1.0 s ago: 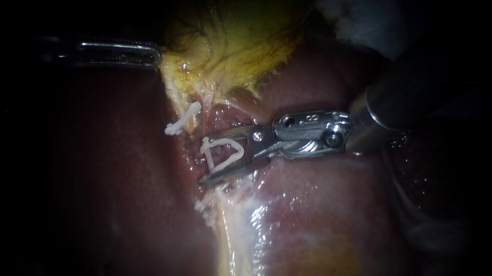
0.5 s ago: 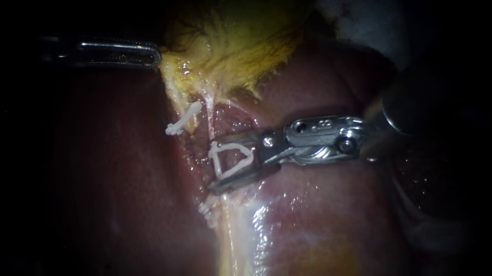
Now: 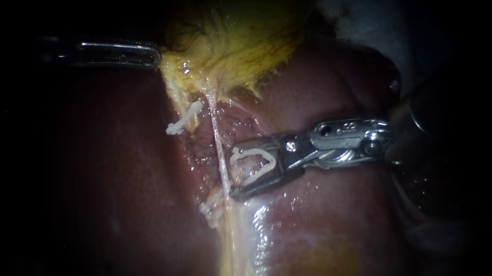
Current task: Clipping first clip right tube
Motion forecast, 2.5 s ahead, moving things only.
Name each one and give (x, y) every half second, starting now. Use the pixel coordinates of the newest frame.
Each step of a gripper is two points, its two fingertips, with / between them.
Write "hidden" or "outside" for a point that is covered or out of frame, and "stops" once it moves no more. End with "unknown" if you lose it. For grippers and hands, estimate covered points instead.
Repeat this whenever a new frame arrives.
white surgical clip: (254, 166) (245, 177) (236, 189) (229, 200) (226, 207) (221, 205)
right gripper: (232, 149)/(231, 195) (221, 163)/(225, 208) (209, 178)/(220, 220) (200, 192)/(215, 230) (197, 205)/(210, 233) (193, 208)/(200, 223)

